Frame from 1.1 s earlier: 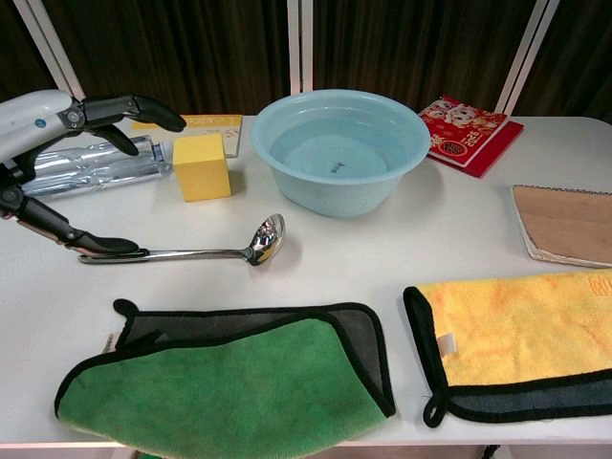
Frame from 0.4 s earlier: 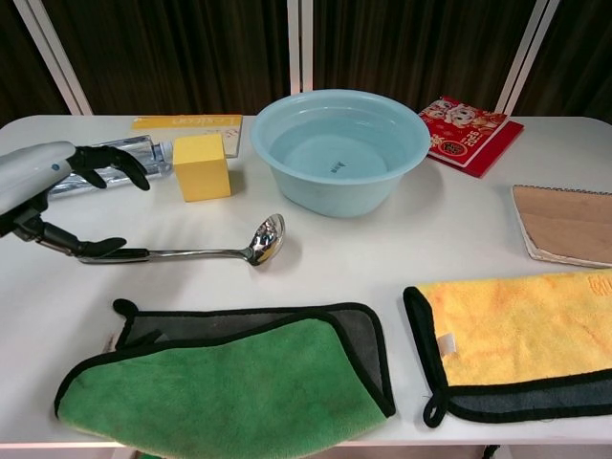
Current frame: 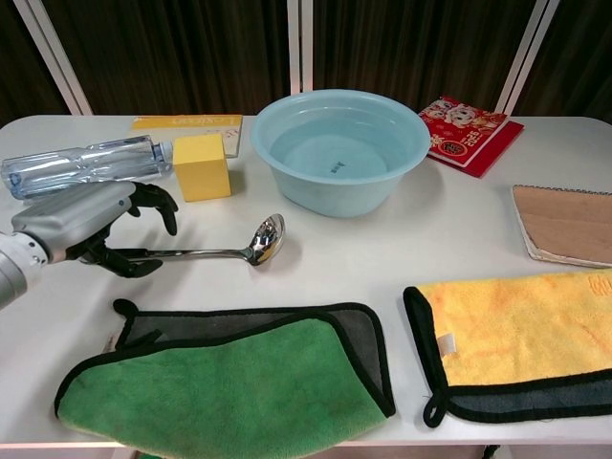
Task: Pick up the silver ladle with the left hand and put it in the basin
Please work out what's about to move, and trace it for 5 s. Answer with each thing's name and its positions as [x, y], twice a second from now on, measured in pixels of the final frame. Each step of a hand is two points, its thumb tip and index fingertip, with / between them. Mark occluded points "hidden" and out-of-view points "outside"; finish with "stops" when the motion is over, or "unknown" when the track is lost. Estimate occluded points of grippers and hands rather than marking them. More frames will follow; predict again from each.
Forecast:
silver ladle: [195, 251] [195, 251] [195, 251] [202, 250] [212, 248] [217, 241] [219, 225] [229, 132] [269, 90] [290, 106] [288, 122]
left robot hand: [161, 263]/[174, 234] [160, 262]/[169, 243] [161, 260]/[166, 251] [165, 253]/[169, 244] [170, 245]/[173, 235] [172, 237]/[175, 227] [169, 222]/[173, 212] [170, 123]/[175, 113] [213, 74]/[218, 62] [247, 89]/[253, 76] [254, 106]/[260, 94]

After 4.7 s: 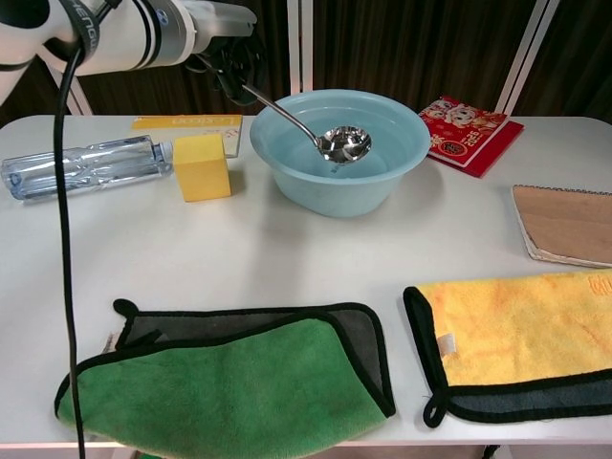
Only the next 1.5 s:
silver ladle: [289, 116] [287, 127] [285, 134] [279, 129]
left robot hand: [252, 99]/[258, 87] [255, 111]/[261, 99] [254, 118]/[261, 107] [247, 114]/[254, 101]

